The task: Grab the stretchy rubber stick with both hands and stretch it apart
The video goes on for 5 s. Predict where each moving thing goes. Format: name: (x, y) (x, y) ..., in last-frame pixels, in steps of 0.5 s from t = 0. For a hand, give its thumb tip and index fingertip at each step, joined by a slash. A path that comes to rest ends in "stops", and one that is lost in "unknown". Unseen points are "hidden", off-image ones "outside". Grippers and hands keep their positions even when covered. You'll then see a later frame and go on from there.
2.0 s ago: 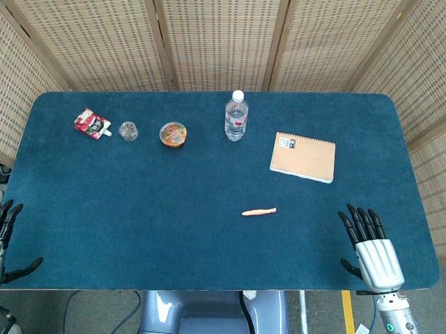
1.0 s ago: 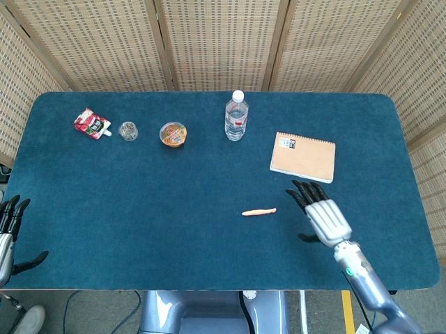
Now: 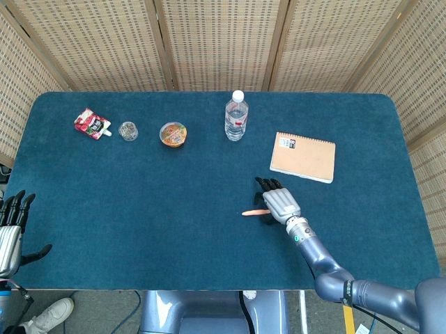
peach stretchy rubber stick: (259, 212) (259, 212) (259, 212) (260, 213) (252, 211) (232, 194) (198, 188) (183, 200) (185, 200) (187, 200) (190, 199)
left robot hand: (51, 246)/(34, 194) (52, 246)/(35, 195) (53, 246)/(36, 195) (54, 247)/(38, 196) (54, 243)/(38, 191) (72, 209)/(67, 159) (113, 194)/(121, 159) (152, 199)/(161, 175) (177, 208)/(187, 188) (186, 207)/(195, 190) (188, 204)/(195, 191)
right robot hand: (261, 216)/(255, 203) (261, 216)/(257, 206) (261, 215)/(258, 208) (263, 215)/(260, 209) (256, 214)/(254, 207) (236, 198)/(235, 192) (202, 191)/(202, 185) (188, 203)/(187, 198) (189, 203)/(188, 198) (192, 203)/(192, 197) (195, 202)/(195, 197)

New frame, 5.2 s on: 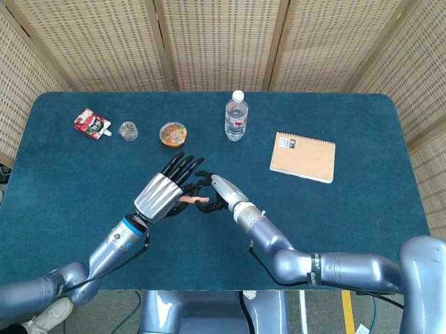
peach stretchy rubber stick: (192, 199) (192, 198) (193, 200) (195, 198) (194, 192) (182, 181) (166, 170) (167, 164) (204, 159) (234, 162) (164, 132)
left robot hand: (188, 202)/(195, 191) (191, 202)/(194, 195) (192, 203)/(191, 198) (190, 201)/(188, 196) (176, 191)/(175, 186) (144, 171)/(140, 167) (91, 151)/(86, 148) (52, 138)/(46, 137) (53, 113)/(47, 111) (54, 89)/(47, 89) (44, 82)/(38, 83)
right robot hand: (196, 202)/(196, 196) (197, 202)/(197, 196) (199, 202)/(198, 197) (201, 201)/(201, 195) (208, 199)/(207, 194) (219, 197)/(218, 192) (239, 197)/(239, 192) (282, 196)/(282, 191) (356, 215)/(355, 209) (414, 242)/(414, 236) (435, 257)/(435, 251)

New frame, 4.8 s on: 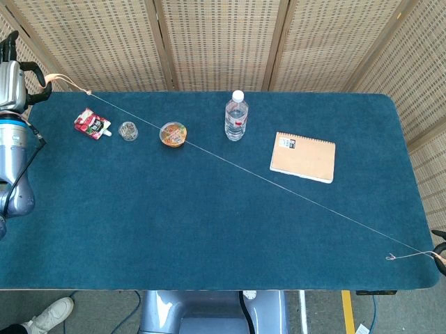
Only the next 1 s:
peach stretchy rubber stick: (244, 169) (43, 77) (61, 86)
left robot hand: (50, 83)/(44, 83) (35, 81)/(29, 81) (55, 91)/(49, 92)

